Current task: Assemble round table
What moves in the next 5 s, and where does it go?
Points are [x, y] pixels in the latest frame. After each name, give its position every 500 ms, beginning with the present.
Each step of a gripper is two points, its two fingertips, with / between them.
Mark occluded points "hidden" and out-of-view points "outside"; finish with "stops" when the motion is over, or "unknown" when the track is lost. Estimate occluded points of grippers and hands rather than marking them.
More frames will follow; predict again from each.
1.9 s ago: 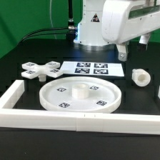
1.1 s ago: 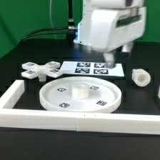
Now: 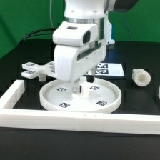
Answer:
white round tabletop: [80, 95] [80, 95] [82, 95] [96, 98] [111, 101] [121, 101] stops
gripper: [78, 93]/[89, 83] [75, 99]/[86, 88] [76, 96]/[84, 90] [85, 99]/[91, 92] [108, 103]/[112, 96] [119, 104]/[123, 96] [117, 106]/[124, 94] [114, 83]/[125, 74] [115, 76]/[129, 69] [116, 72]/[138, 69] [128, 73]/[154, 72]

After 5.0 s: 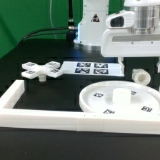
white cylindrical table leg: [141, 77] [141, 77] [141, 77] [141, 77] [141, 77] [141, 77] [140, 77] [139, 66] [141, 60] [140, 60] [138, 61]
gripper: [128, 73]/[154, 72] [128, 72]/[153, 72] [128, 73]/[153, 73] [130, 72]/[154, 73] [128, 75]/[152, 76] [128, 78]/[152, 79] [133, 79]/[148, 79] [132, 69]/[147, 69] [134, 61]/[150, 60] [131, 59]/[148, 56] [130, 62]/[148, 59]

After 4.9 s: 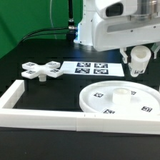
white cylindrical table leg: [139, 60] [133, 62] [127, 64] [125, 71] [125, 75] [125, 78] [123, 78] stops
gripper: [131, 61]/[148, 58] [126, 56]/[144, 54] [117, 58]/[135, 58] [117, 64]/[134, 64] [117, 69]/[134, 68] [117, 72]/[134, 71] [109, 67]/[136, 66] [106, 55]/[135, 54] [110, 62]/[138, 60] [115, 66]/[142, 61] [108, 69]/[135, 64]

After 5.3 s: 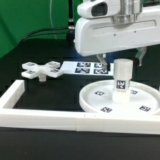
gripper: [109, 71]/[135, 66] [114, 70]/[130, 67] [114, 69]/[131, 69] [116, 68]/[130, 71] [121, 67]/[129, 72] [120, 66]/[133, 73] [116, 67]/[137, 72] [112, 71]/[141, 70] [112, 73]/[141, 69] [116, 74]/[139, 67] [120, 75]/[133, 67]

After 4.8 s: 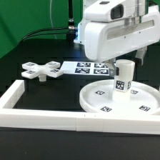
gripper: [116, 75]/[136, 67] [124, 76]/[130, 67] [128, 77]/[124, 67] [126, 76]/[121, 70] [125, 76]/[122, 70] [121, 76]/[125, 70] [117, 75]/[129, 71] [114, 74]/[131, 72] [114, 73]/[132, 73] [118, 71]/[132, 75] [121, 71]/[131, 76]

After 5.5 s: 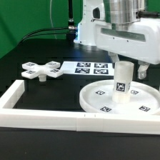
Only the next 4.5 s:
gripper: [120, 70]/[139, 77] [115, 72]/[143, 74] [114, 73]/[143, 72] [115, 76]/[140, 70] [117, 77]/[136, 69] [123, 79]/[130, 69] [128, 81]/[124, 70] [130, 82]/[119, 71] [127, 80]/[121, 73] [123, 80]/[126, 73]

